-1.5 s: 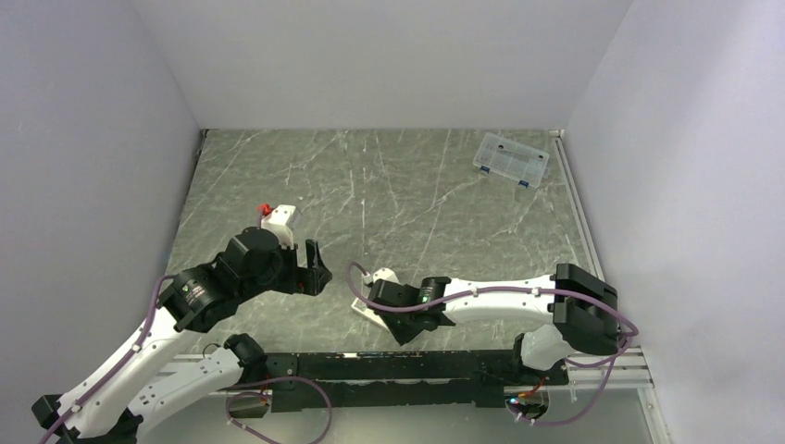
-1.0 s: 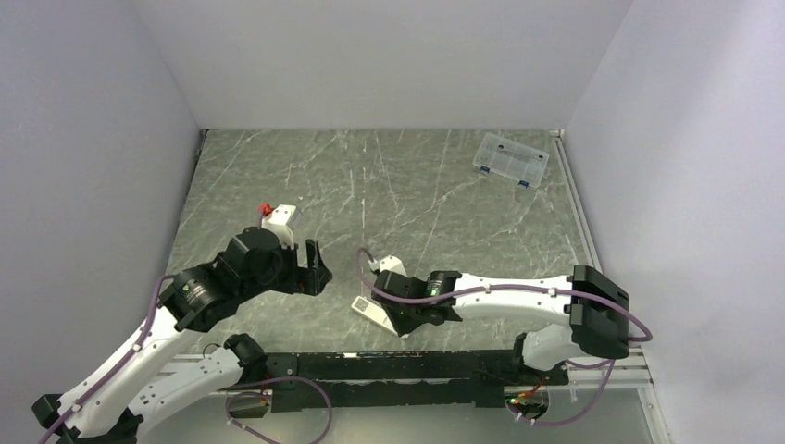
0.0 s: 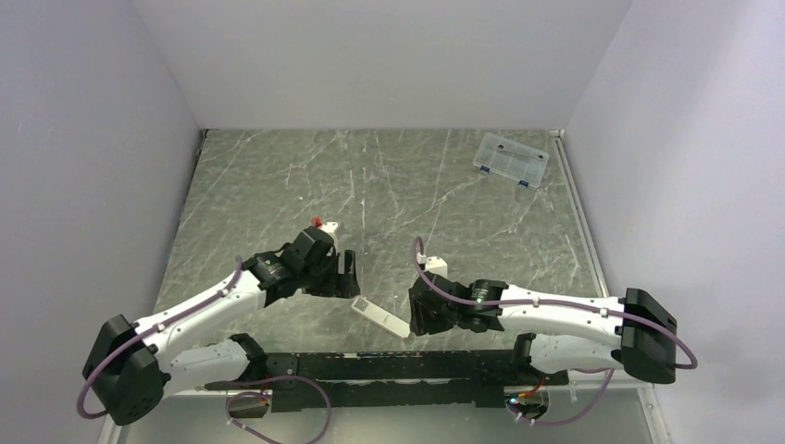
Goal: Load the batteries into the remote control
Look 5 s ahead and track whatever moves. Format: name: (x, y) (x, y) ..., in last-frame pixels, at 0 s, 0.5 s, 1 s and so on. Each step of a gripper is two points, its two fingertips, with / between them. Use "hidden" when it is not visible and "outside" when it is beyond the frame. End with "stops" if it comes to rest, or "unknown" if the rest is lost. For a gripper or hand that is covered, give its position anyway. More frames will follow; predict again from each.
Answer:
robot's left gripper: (331, 288)/(358, 290) (342, 294)/(367, 296) (353, 297)/(374, 298) (354, 302)/(373, 302) (352, 307)/(369, 307) (352, 313)/(368, 313) stops
robot's right gripper: (411, 327)/(424, 324) (409, 326)/(422, 324) (410, 328)/(424, 326) (410, 329)/(425, 327) (410, 330)/(425, 329) (408, 324)/(425, 324) (402, 317)/(424, 316) stops

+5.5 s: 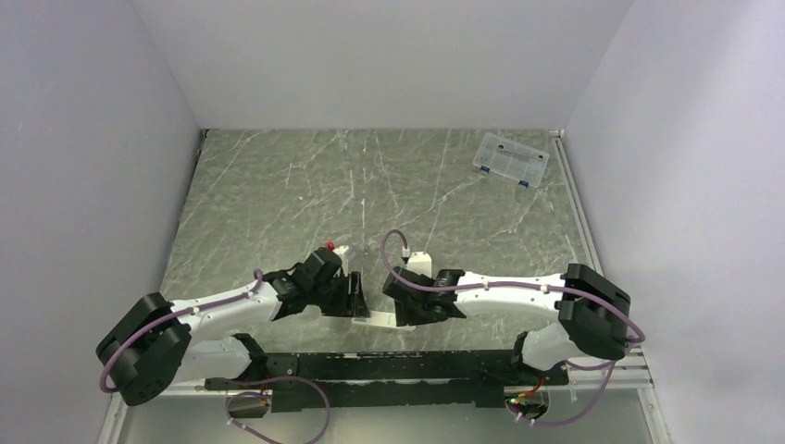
robot's left gripper: (352, 313)/(368, 314) (353, 314)/(369, 314) (354, 314)/(368, 314) (354, 314)/(368, 314) (353, 314)/(369, 315) (348, 316)/(366, 317) (343, 304)/(366, 306) (334, 280)/(366, 282) (313, 264)/(349, 268) (286, 269)/(324, 273) (272, 274)/(310, 276)
robot's right gripper: (400, 320)/(416, 318) (398, 320)/(415, 318) (398, 320)/(414, 318) (396, 321)/(414, 318) (393, 322)/(415, 319) (395, 318)/(421, 315) (395, 310)/(422, 305) (403, 288)/(436, 279) (395, 291)/(423, 269) (384, 328)/(398, 301) (383, 330)/(394, 307)

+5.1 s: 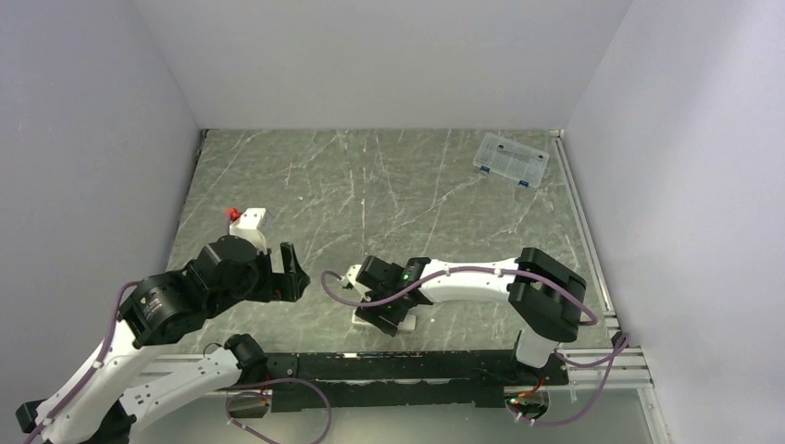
white remote control: (384, 320) (385, 320) (391, 322) (391, 320) (390, 324) (388, 333) (388, 333) (389, 333) (390, 325) (385, 307) (380, 300)
robot's left gripper: (271, 275)/(308, 277) (270, 277)/(308, 278) (291, 280)/(327, 282) (324, 287)/(354, 293) (348, 296)/(368, 306) (360, 303)/(372, 315) (366, 310)/(370, 316) (366, 312)/(370, 316) (368, 306)/(374, 308) (360, 297)/(367, 292) (355, 296)/(359, 287)
robot's right gripper: (385, 331)/(395, 309) (390, 324)/(393, 319) (397, 329)/(403, 320) (394, 327)/(399, 319) (393, 334)/(394, 327) (390, 338)/(388, 333) (389, 339)/(387, 333) (391, 339)/(389, 333) (398, 321)/(402, 307) (408, 311)/(415, 294) (398, 317)/(408, 290)

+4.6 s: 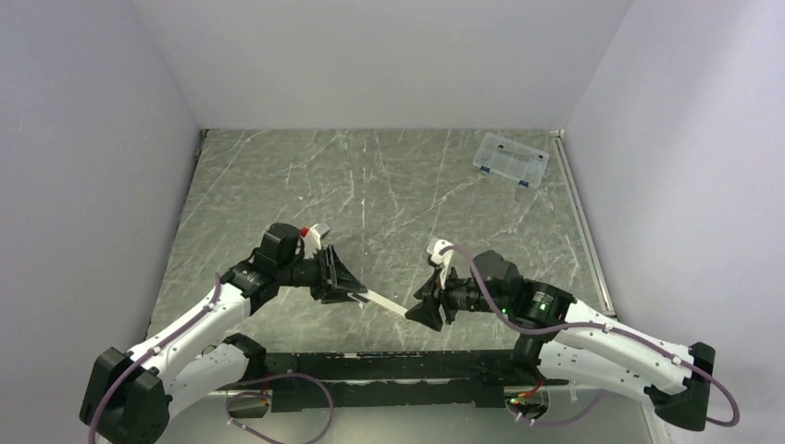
white remote control: (384, 302) (378, 299) (377, 299) (377, 299) (377, 299) (378, 297) (385, 286) stops
robot's left gripper: (359, 296)/(365, 289) (355, 297)/(359, 288) (356, 299)/(359, 288) (355, 299)/(358, 288) (355, 298)/(358, 287) (352, 301)/(358, 285) (336, 297)/(352, 274) (319, 287)/(341, 269) (315, 291)/(339, 274) stops
robot's right gripper: (406, 314)/(414, 296) (396, 316)/(407, 289) (387, 316)/(396, 287) (386, 321)/(392, 293) (389, 306)/(392, 293) (388, 307)/(392, 293) (395, 300)/(401, 287) (391, 295)/(400, 284) (390, 301)/(399, 292) (387, 300)/(397, 291) (385, 297)/(399, 285)

